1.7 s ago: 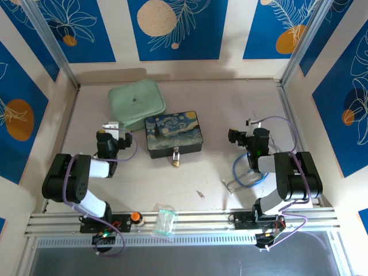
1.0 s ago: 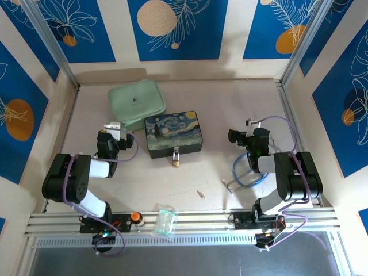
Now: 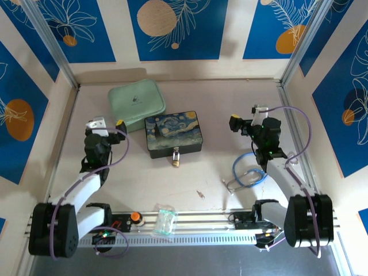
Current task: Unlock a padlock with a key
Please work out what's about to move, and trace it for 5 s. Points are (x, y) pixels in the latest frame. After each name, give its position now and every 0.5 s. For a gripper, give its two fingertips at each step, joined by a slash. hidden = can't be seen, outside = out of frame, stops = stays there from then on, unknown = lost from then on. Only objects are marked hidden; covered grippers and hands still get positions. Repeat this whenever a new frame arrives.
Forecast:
small metal key: (201, 194) (201, 194) (201, 194) hidden hidden hidden hidden hidden (193, 179) (187, 175) (183, 171)
left gripper: (90, 123)/(120, 121) (118, 138)/(145, 139) (146, 153)/(169, 158) (152, 159)/(175, 164) (154, 162)/(176, 167) (151, 164)/(172, 168) (150, 165)/(171, 169) (149, 165)/(170, 169) (158, 165)/(178, 169) (170, 163)/(184, 166) (174, 160)/(183, 163)
right gripper: (233, 116)/(265, 117) (216, 146)/(237, 136) (199, 176)/(209, 155) (198, 190)/(203, 171) (199, 198)/(200, 183) (198, 199)/(200, 188) (198, 198)/(202, 191) (198, 197)/(201, 193) (195, 187)/(197, 185) (188, 177)/(190, 175) (183, 172)/(185, 170)

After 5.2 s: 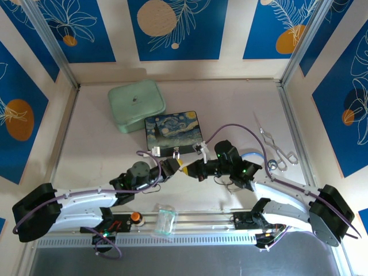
small metal key: (182, 170) (181, 169) (178, 161) (176, 156) (176, 156) (178, 157) (187, 159) (193, 162) (194, 165) (193, 166) (190, 169)
left gripper: (175, 160)/(182, 162) (178, 162)/(181, 164) (176, 155)/(178, 156) (175, 150)/(177, 152) (174, 150)/(177, 151) (168, 150)/(177, 151) (161, 153)/(178, 155) (165, 160)/(179, 163) (171, 161)/(180, 162) (174, 162)/(180, 162) (175, 164)/(181, 162)
right gripper: (182, 170)/(184, 168) (181, 170)/(182, 168) (178, 163)/(179, 160) (176, 158)/(178, 155) (176, 158)/(177, 155) (179, 159)/(180, 156) (187, 161)/(189, 158) (193, 164)/(195, 161) (195, 167)/(196, 164) (193, 168)/(194, 166) (190, 171)/(192, 169)

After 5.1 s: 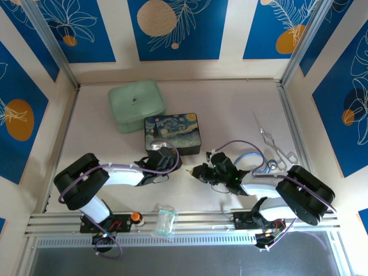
small metal key: (190, 171) (188, 169) (189, 168) (198, 167) (191, 162) stops
left gripper: (175, 164)/(181, 162) (178, 162)/(183, 158) (179, 160)/(184, 156) (180, 157)/(185, 152) stops
right gripper: (190, 173)/(191, 171) (188, 171)/(190, 168) (189, 171)/(191, 168) (197, 168)/(200, 166) (190, 164)/(193, 162) stops

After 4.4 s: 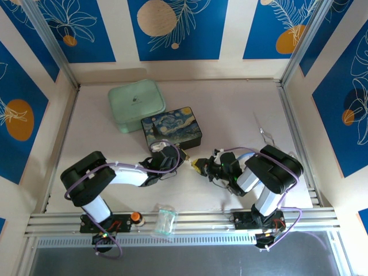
small metal key: (191, 162) (191, 161) (190, 161) (191, 160) (193, 158) (191, 158) (192, 162) (193, 165) (192, 167) (191, 169) (191, 170)
brass padlock: (185, 154) (184, 153) (184, 153) (184, 152) (187, 152) (187, 153) (188, 156) (189, 159) (189, 161) stops
Starry Night tin box: (171, 131) (171, 130) (171, 130) (171, 130) (176, 129) (177, 130) (181, 133) (184, 135) stops
left gripper: (181, 156)/(186, 152) (181, 156)/(186, 152) (181, 156)/(185, 151) (181, 155)/(185, 151) (183, 155)/(187, 151) (183, 156)/(187, 151) (184, 159)/(189, 155) (185, 161)/(190, 158) (184, 163)/(190, 160) stops
right gripper: (191, 164)/(193, 162) (190, 163)/(193, 161) (190, 163)/(192, 160) (191, 162)/(193, 159) (192, 159)/(194, 156) (191, 160)/(193, 157) (193, 157)/(197, 153) (195, 157)/(200, 152) (192, 170)/(198, 159) (188, 171)/(194, 164) (189, 172)/(192, 169)

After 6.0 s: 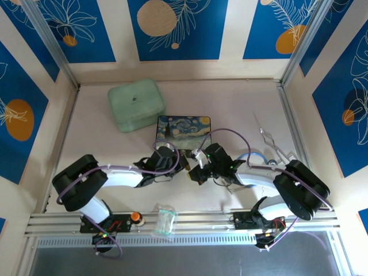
small metal key: (189, 172) (190, 172) (182, 174) (175, 174) (173, 175) hidden hidden hidden hidden hidden hidden
brass padlock: (186, 164) (186, 164) (180, 166) hidden hidden hidden hidden hidden hidden hidden (185, 172)
left gripper: (182, 166)/(187, 163) (181, 166)/(187, 163) (176, 167)/(182, 166) (171, 166)/(177, 167) (170, 167)/(176, 168) (172, 169)/(178, 169) (174, 170)/(180, 170) (177, 172)/(183, 171) stops
right gripper: (188, 174)/(191, 171) (190, 173)/(196, 163) (194, 169)/(205, 150) (197, 166)/(208, 148) (196, 166)/(206, 148) (196, 166)/(206, 148) (196, 166)/(206, 148) (196, 166)/(206, 148) (197, 166)/(207, 149) stops

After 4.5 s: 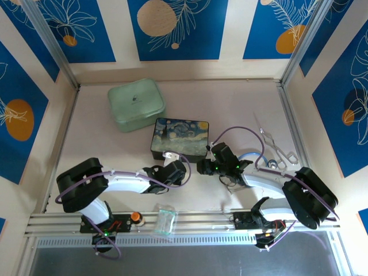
brass padlock: hidden (185, 172) (187, 171) (187, 171) (187, 170) (185, 168) hidden hidden hidden (185, 165) (184, 164)
left gripper: (179, 173)/(185, 172) (179, 173)/(185, 172) (180, 174)/(187, 171) (175, 169)/(186, 170) (170, 165)/(182, 169) (164, 162)/(177, 167) (162, 162)/(175, 166) (161, 162)/(174, 166) (161, 160)/(175, 164) (161, 158)/(176, 162) (162, 157)/(177, 160)
right gripper: (197, 167)/(208, 149) (198, 167)/(210, 149) (200, 168)/(212, 150) (193, 172)/(204, 155) (188, 174)/(196, 161) (184, 174)/(189, 167) (183, 172)/(188, 169) (182, 170)/(188, 169) (183, 169)/(188, 168) stops

